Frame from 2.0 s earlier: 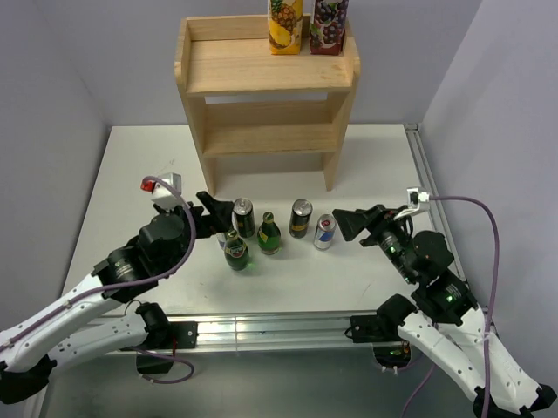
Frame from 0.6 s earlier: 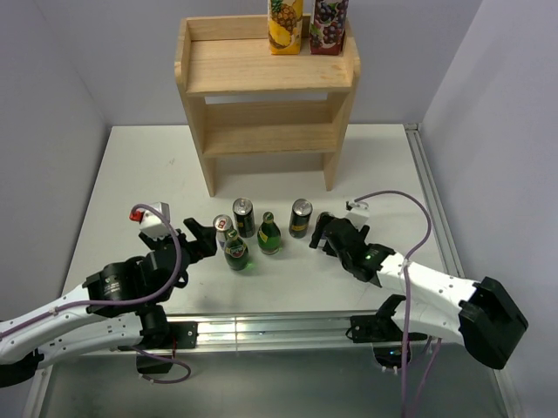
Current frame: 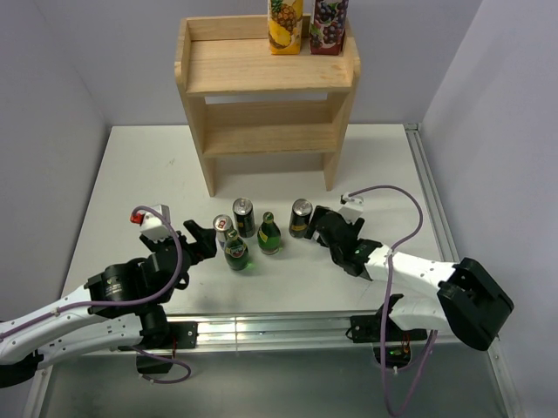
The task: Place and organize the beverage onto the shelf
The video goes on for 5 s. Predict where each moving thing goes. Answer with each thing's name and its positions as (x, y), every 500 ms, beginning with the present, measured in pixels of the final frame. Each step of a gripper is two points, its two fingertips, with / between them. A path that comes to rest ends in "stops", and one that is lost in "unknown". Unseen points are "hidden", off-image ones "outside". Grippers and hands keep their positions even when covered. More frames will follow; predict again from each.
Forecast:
blue and silver Red Bull can: (324, 226) (325, 224) (325, 222) (327, 220) (323, 205) (323, 132) (248, 73) (238, 66) (254, 55) (247, 60) (243, 60)
robot's right gripper: (312, 223)/(339, 231) (313, 219)/(340, 227) (313, 213)/(340, 222) (317, 215)/(334, 220) (310, 204)/(329, 207) (293, 121)/(318, 124) (223, 66)/(251, 62) (222, 64)/(248, 58) (241, 51)/(266, 49) (234, 55)/(258, 53) (227, 58)/(264, 55)

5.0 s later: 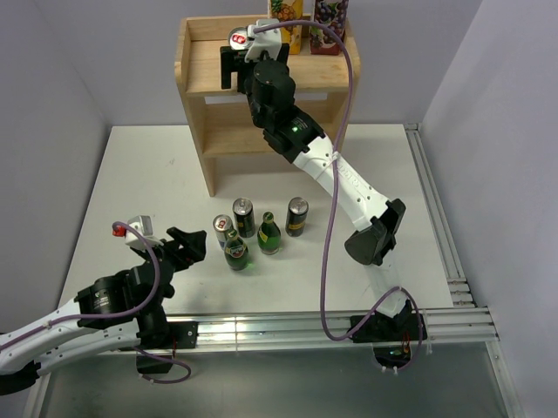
blue and silver Red Bull can: (242, 60) (241, 56) (249, 47) stops
green glass bottle: (235, 251) (235, 251) (235, 251) (235, 251) (235, 251) (235, 251) (235, 251) (237, 249) (240, 244) (243, 245) (248, 257)
robot's left gripper: (179, 239)/(203, 230) (179, 239)/(203, 230) (179, 239)/(203, 230) (179, 239)/(203, 230) (180, 240)/(205, 230) (208, 246)/(235, 243) (223, 260)/(253, 260) (227, 254)/(257, 252) (233, 246)/(258, 244) (231, 245)/(253, 242) (237, 262)/(260, 260)
robot's right gripper: (227, 58)/(264, 55) (226, 61)/(261, 59) (232, 57)/(267, 55) (229, 60)/(266, 57) (246, 85)/(283, 81) (281, 150)/(316, 147) (316, 176)/(349, 177) (325, 189)/(357, 191) (328, 192)/(359, 195) (328, 194)/(359, 196) (326, 196)/(357, 199)

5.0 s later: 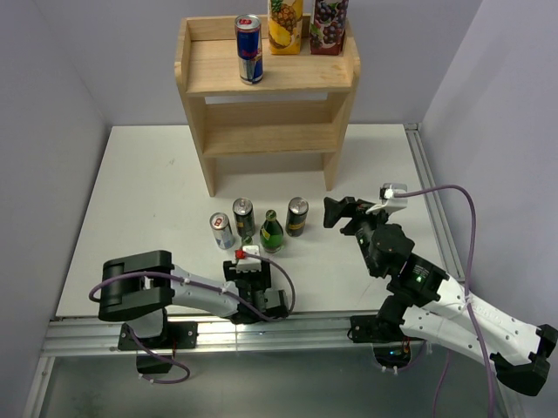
green glass bottle: (248, 258) (243, 259) (240, 244) (236, 219) (241, 203) (233, 197) (238, 197) (249, 186) (245, 170) (229, 155) (219, 138)
robot's left gripper: (237, 263)/(260, 261) (227, 265)/(251, 263) (232, 249)/(258, 245) (222, 222)/(249, 215) (229, 213)/(256, 206) (226, 207)/(252, 198) (230, 213)/(257, 211) (235, 193)/(261, 193) (231, 179)/(257, 181) (223, 174)/(249, 176) (208, 153)/(234, 151)
robot's right gripper: (326, 197)/(357, 199) (324, 198)/(355, 200) (321, 200)/(352, 202) (315, 200)/(346, 201) (256, 198)/(280, 190) (218, 205)/(249, 191) (187, 230)/(220, 204) (219, 217)/(255, 193) (308, 164)/(350, 153) (369, 122)/(405, 125) (354, 137)/(391, 139)

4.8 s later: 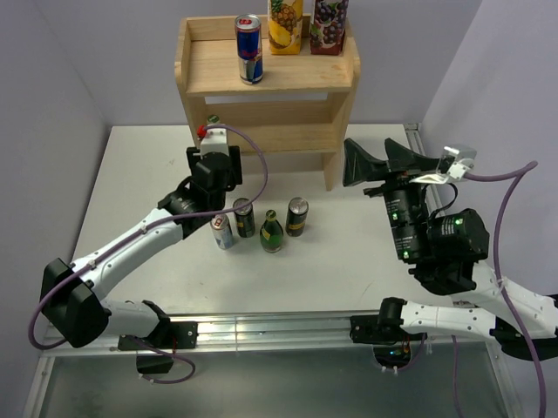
green glass bottle: (217, 146) (223, 127) (227, 125) (224, 123) stops
robot's left gripper: (207, 162)/(232, 161) (217, 139)/(243, 137) (219, 139)/(243, 137) (214, 135)/(238, 132) (211, 135)/(234, 131) (207, 131)/(238, 124) (195, 134)/(228, 126) (242, 220)/(273, 225) (260, 236)/(289, 243) (263, 236)/(291, 240) (262, 233)/(288, 236)
robot's right gripper: (348, 136)/(386, 137) (346, 149)/(382, 150) (356, 160)/(391, 163) (350, 165)/(384, 168) (347, 167)/(381, 170) (346, 168)/(380, 171) (346, 169)/(380, 172) (348, 174)/(381, 177) (355, 178)/(387, 182) stops

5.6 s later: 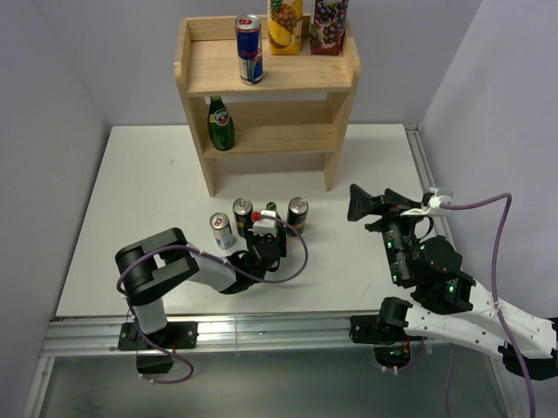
green glass bottle: (270, 226) (268, 199) (266, 168) (258, 133) (256, 124) (251, 120) stops
robot's left gripper: (263, 230)/(283, 233) (255, 229)/(276, 233) (259, 182)/(282, 185) (246, 139)/(270, 140) (244, 131)/(267, 131) (239, 130)/(262, 129) (237, 132)/(262, 130) (234, 130)/(262, 128) (232, 135)/(263, 132) (233, 155)/(265, 153) (210, 198)/(242, 196)

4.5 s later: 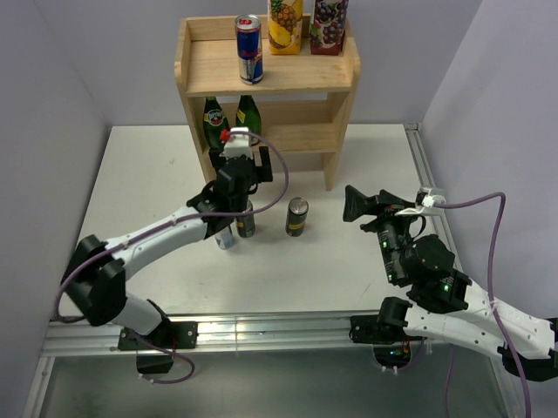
blue and silver Red Bull can: (222, 231) (222, 231) (222, 231) (222, 231) (222, 231) (221, 229) (218, 202) (195, 109) (208, 60) (206, 52) (202, 48)
robot's left gripper: (232, 158)/(264, 157) (210, 203)/(241, 202) (208, 235)/(238, 231) (208, 240)/(236, 233) (208, 236)/(236, 228) (212, 232)/(228, 227) (216, 204)/(234, 200) (193, 111)/(217, 105) (204, 71)/(228, 69) (201, 66)/(224, 65) (199, 59)/(221, 57)
robot's right gripper: (347, 184)/(379, 189) (344, 187)/(376, 191) (343, 188)/(375, 192) (347, 188)/(378, 192) (343, 192)/(375, 196) (344, 192)/(375, 196) (344, 193)/(376, 196) (340, 192)/(372, 195) (342, 192)/(373, 195) (342, 195)/(373, 198) (340, 196)/(371, 199)

